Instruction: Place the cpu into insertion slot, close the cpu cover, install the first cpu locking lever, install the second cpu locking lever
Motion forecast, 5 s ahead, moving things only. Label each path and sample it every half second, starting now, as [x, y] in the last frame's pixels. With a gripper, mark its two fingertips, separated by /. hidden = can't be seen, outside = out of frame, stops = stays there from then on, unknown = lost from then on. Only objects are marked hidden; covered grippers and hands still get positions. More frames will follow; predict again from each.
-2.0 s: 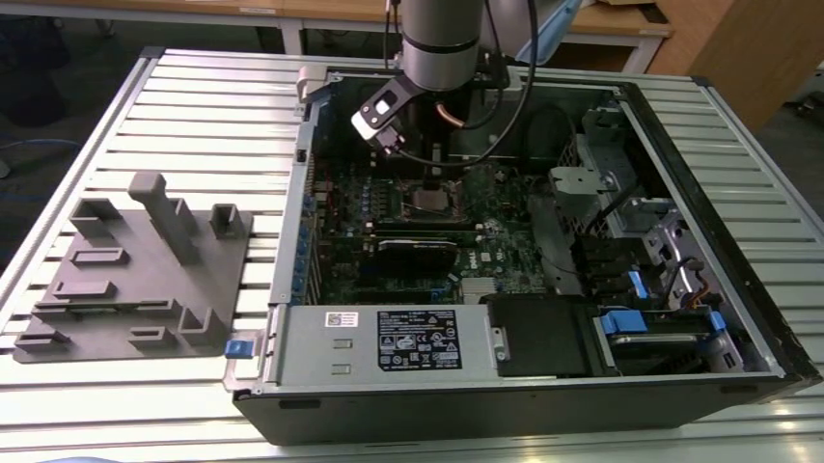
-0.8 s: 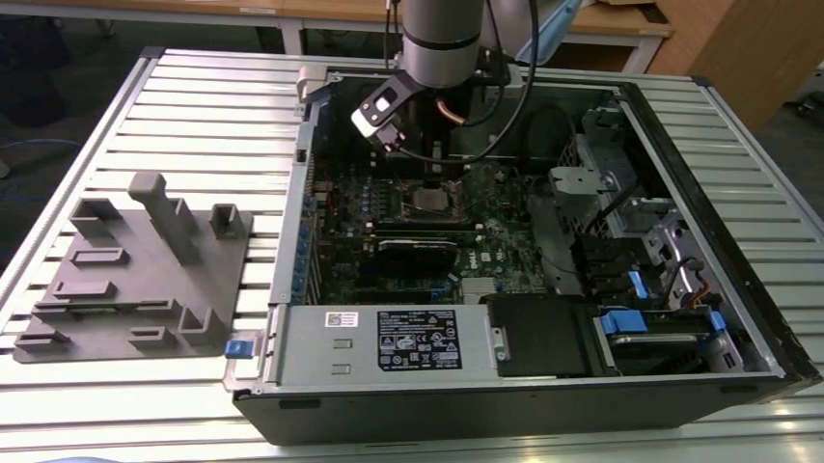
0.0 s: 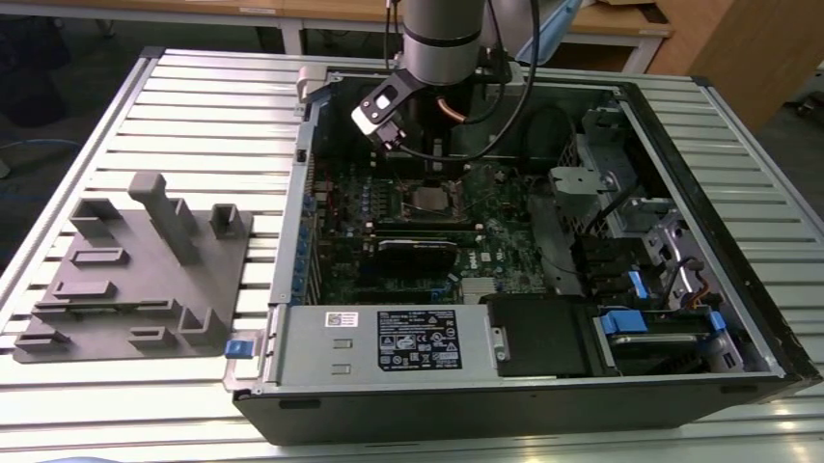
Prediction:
gripper: [435, 195]/[435, 194] [435, 195]/[435, 194] [435, 193]/[435, 193] [436, 189]/[436, 189] [436, 184]/[436, 184] [437, 181]/[437, 181] [437, 181]/[437, 181] [439, 181]/[439, 181] [439, 181]/[439, 181] [442, 181]/[442, 181] [448, 181]/[448, 181]

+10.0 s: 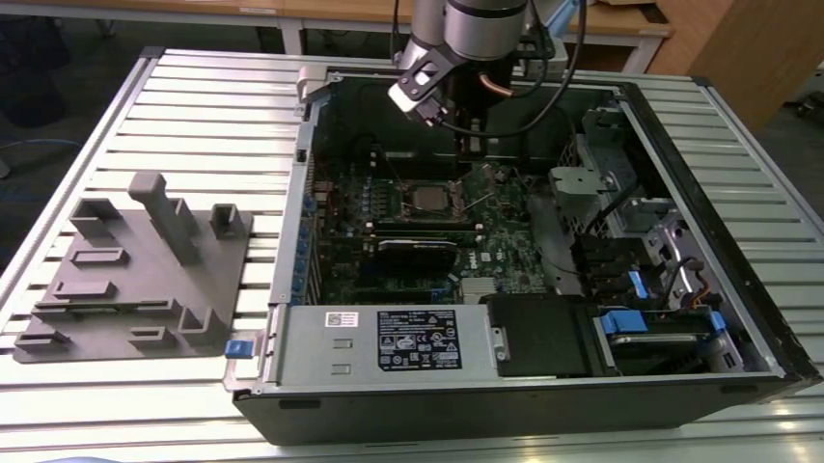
gripper: [464, 180]/[464, 180] [468, 180]/[468, 179] [474, 179]/[474, 179] [480, 179]/[480, 179] [487, 178]/[487, 178] [495, 177]/[495, 177] [502, 177]/[502, 177] [507, 177]/[507, 176] [507, 179]/[507, 179] stops

